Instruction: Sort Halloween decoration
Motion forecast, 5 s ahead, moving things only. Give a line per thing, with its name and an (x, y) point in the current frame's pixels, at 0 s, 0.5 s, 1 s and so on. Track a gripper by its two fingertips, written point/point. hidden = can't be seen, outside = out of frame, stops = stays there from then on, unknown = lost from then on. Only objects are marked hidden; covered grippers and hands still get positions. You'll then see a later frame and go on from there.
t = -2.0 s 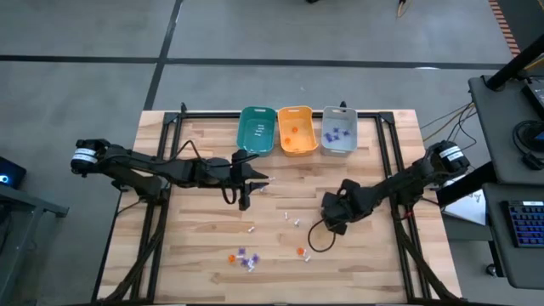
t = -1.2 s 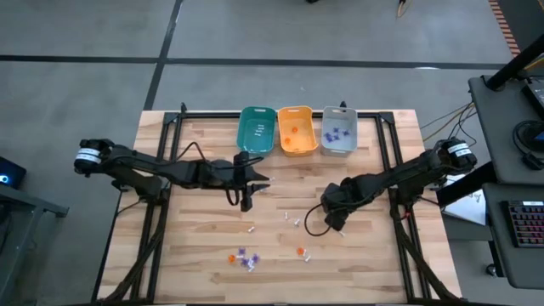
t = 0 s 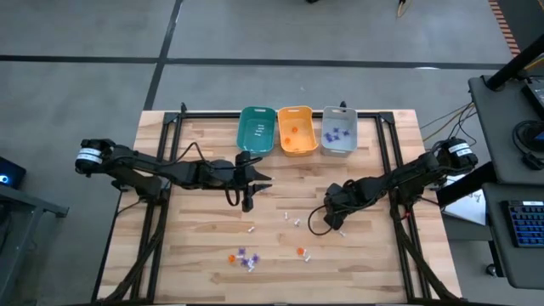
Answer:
robot's left gripper: (271, 180)/(272, 184) (271, 180)/(272, 184) (271, 181)/(272, 186) (285, 190)/(285, 194) (305, 197)/(306, 201) (315, 198)/(315, 198) stops
robot's right gripper: (336, 211)/(338, 208) (335, 206)/(335, 206) (317, 204)/(317, 204) (316, 200)/(316, 200) (319, 198)/(319, 198) (326, 196)/(326, 196) (320, 193)/(321, 193) stops

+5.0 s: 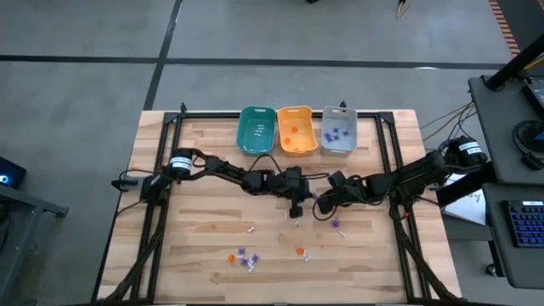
purple toy spider: (314, 196) (314, 196) (314, 196) hidden hidden hidden hidden hidden hidden hidden (343, 142)
robot's left gripper: (312, 196)/(312, 196) (313, 195)/(313, 195) (313, 195)/(313, 195) (313, 195)/(313, 195) (312, 195)/(312, 195) (312, 195)/(312, 195) (311, 195)/(311, 195) (305, 192)/(305, 192) (286, 186)/(286, 186) (280, 187)/(280, 187) (280, 186)/(280, 186)
robot's right gripper: (321, 196)/(322, 195) (320, 194)/(322, 193) (320, 197)/(321, 196) (319, 193)/(319, 193) (317, 196)/(321, 194) (314, 197)/(317, 195) (316, 196)/(316, 196) (312, 190)/(312, 190) (318, 162)/(318, 162) (342, 124)/(342, 124) (343, 131)/(346, 129)

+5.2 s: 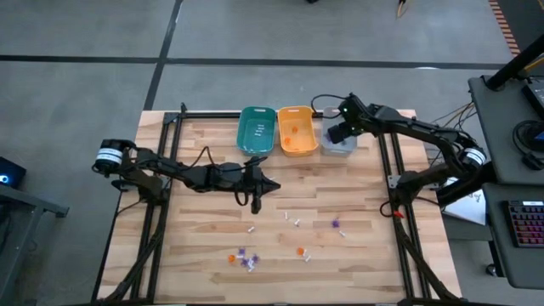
robot's left gripper: (280, 186)/(280, 186) (269, 193)/(269, 193) (259, 212)/(259, 212) (251, 223)/(251, 223) (250, 225)/(250, 225) (252, 228)/(252, 228) (251, 225)/(254, 229) (253, 227)/(255, 231) (252, 229)/(252, 229) (249, 226)/(249, 226) (252, 213)/(252, 213)
robot's right gripper: (341, 130)/(345, 129) (329, 140)/(332, 137) (320, 156)/(323, 153) (318, 161)/(320, 158) stops

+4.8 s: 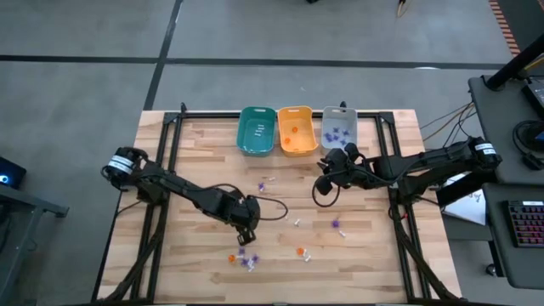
robot's left gripper: (250, 221)/(250, 221) (255, 191)/(255, 191) (257, 135)/(257, 135) (256, 116)/(256, 116) (252, 124)/(252, 124) (260, 123)/(260, 123) (259, 126)/(259, 126) (259, 123)/(259, 127) (262, 117)/(262, 120) (263, 132)/(263, 134) (260, 164)/(261, 166)

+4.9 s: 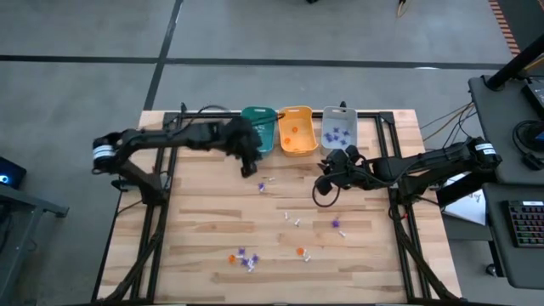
orange toy pumpkin: (231, 258) (231, 258) (231, 258) (231, 258) (231, 258) (231, 258) hidden hidden hidden hidden (260, 195)
robot's left gripper: (261, 157)/(262, 159) (261, 186)/(261, 188) (249, 220)/(249, 223) (235, 242)/(232, 253) (229, 246)/(227, 262) (231, 250)/(230, 265) (234, 253)/(233, 266) (232, 255)/(232, 262) (230, 257)/(230, 262) (237, 244)/(237, 249) (257, 202)/(257, 207)
robot's right gripper: (318, 164)/(321, 162) (311, 165)/(313, 163) (305, 188)/(306, 185) (306, 194)/(307, 191) (306, 194)/(307, 191) (306, 194)/(307, 191) (306, 192)/(307, 189) (306, 192)/(307, 189) (306, 192)/(307, 189) (306, 192)/(307, 189) (312, 195)/(313, 192)

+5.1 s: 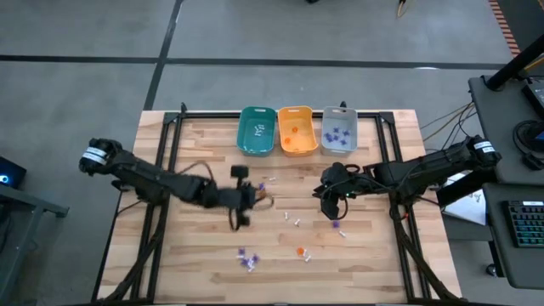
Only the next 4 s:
orange toy pumpkin: (260, 195) (271, 171) (281, 148) (289, 128) (287, 134) stops
robot's left gripper: (264, 191)/(264, 196) (281, 138)/(282, 142) (287, 125)/(288, 129) (290, 126)/(292, 130) (290, 124)/(292, 131) (285, 134)/(287, 139) (280, 187)/(279, 192) (267, 196)/(267, 201) (263, 197)/(264, 202)
robot's right gripper: (313, 195)/(314, 192) (313, 193)/(314, 190) (313, 189)/(314, 186) (313, 189)/(314, 186) (313, 189)/(314, 186) (313, 189)/(314, 186) (298, 191)/(299, 188) (284, 197)/(285, 194) (286, 213)/(286, 209)

